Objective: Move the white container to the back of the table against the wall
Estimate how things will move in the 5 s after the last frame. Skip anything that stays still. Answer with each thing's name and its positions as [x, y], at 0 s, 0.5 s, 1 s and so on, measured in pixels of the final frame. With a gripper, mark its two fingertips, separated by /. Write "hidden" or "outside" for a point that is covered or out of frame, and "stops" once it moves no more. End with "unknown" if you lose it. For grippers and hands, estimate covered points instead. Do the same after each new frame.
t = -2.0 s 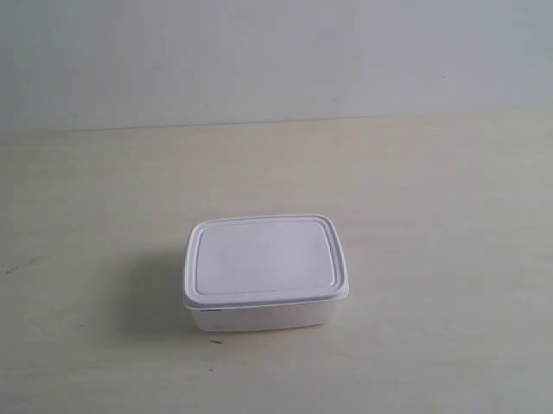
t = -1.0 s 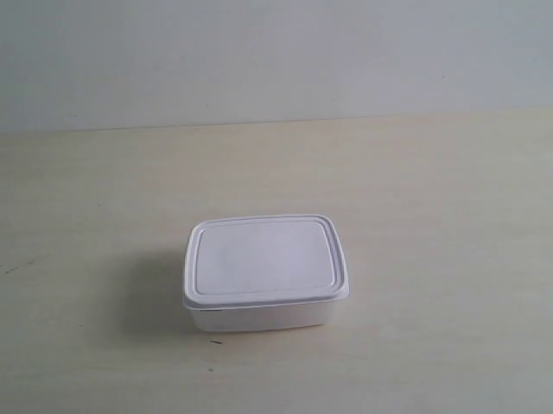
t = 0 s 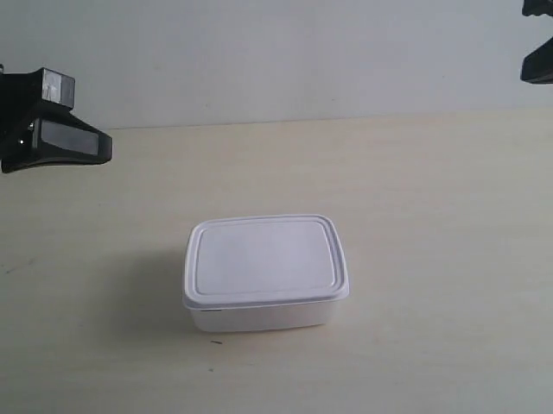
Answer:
white lidded container: [266, 273] [266, 273] [266, 273] [266, 273] [266, 272] [266, 267] [265, 262] [267, 251] [270, 234] [273, 218] [272, 205]
robot's left gripper: [112, 148]/[113, 148] [138, 235]/[138, 235] [165, 331]/[165, 331] [206, 346]/[206, 346] [229, 332]/[230, 332] [225, 337]/[225, 336] [228, 306]/[229, 306] [229, 307]/[230, 307] [235, 285]/[235, 285] [232, 255]/[232, 255] [222, 245]/[223, 245]
robot's right gripper: [526, 71]/[526, 71] [386, 152]/[386, 152] [342, 292]/[342, 292] [332, 329]/[333, 329] [321, 345]/[322, 345] [310, 337]/[310, 337] [313, 325]/[314, 325] [323, 304]/[323, 304] [323, 273]/[323, 273] [312, 259]/[312, 259] [300, 239]/[300, 239]

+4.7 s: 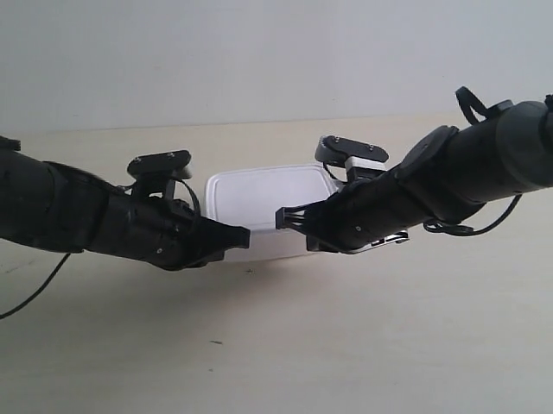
white lidded container: [273, 212] [271, 200] [268, 190] [265, 181] [263, 172] [264, 162] [263, 152] [263, 146] [267, 142] [267, 140] [266, 136]
robot's left gripper: [225, 252]/[226, 252] [226, 247]/[227, 247] [223, 226]/[223, 226] [227, 225]/[228, 225] [234, 215]/[235, 215] [235, 192]/[235, 192] [230, 185]/[230, 185] [228, 165]/[228, 165] [233, 170]/[233, 170] [232, 163]/[232, 163] [231, 155]/[232, 155]
robot's right gripper: [307, 245]/[307, 245] [296, 230]/[296, 230] [290, 218]/[290, 218] [272, 203]/[272, 203] [276, 198]/[277, 198] [302, 179]/[302, 179] [295, 167]/[295, 167] [301, 160]/[301, 160] [305, 163]/[305, 163] [298, 151]/[298, 151] [299, 148]/[300, 148]

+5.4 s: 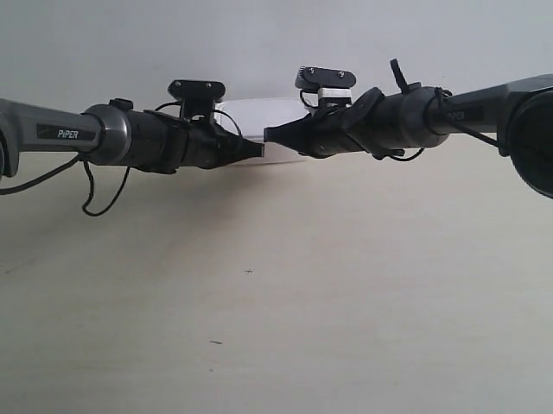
robot's left gripper: [231, 148]/[232, 148] [234, 144]/[234, 144] [239, 141]/[240, 141] [239, 145]/[239, 145] [230, 157]/[230, 157] [213, 165]/[213, 165] [175, 140]/[176, 140] [40, 55]/[40, 55] outside outside outside
robot's right gripper: [295, 143]/[295, 143] [304, 139]/[304, 139] [311, 142]/[311, 142] [302, 145]/[303, 145] [293, 147]/[293, 147] [327, 161]/[327, 161] [375, 134]/[376, 134] [449, 48]/[449, 48] [505, 77]/[505, 77] [509, 71]/[510, 71] [513, 69]/[514, 69]

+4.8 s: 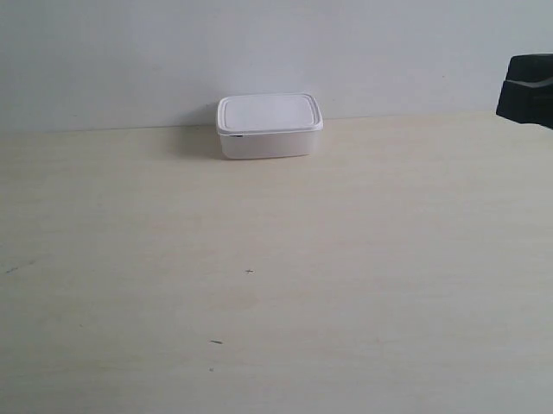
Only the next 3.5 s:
robot's right gripper: [509, 71]/[510, 71] outside outside outside outside stops

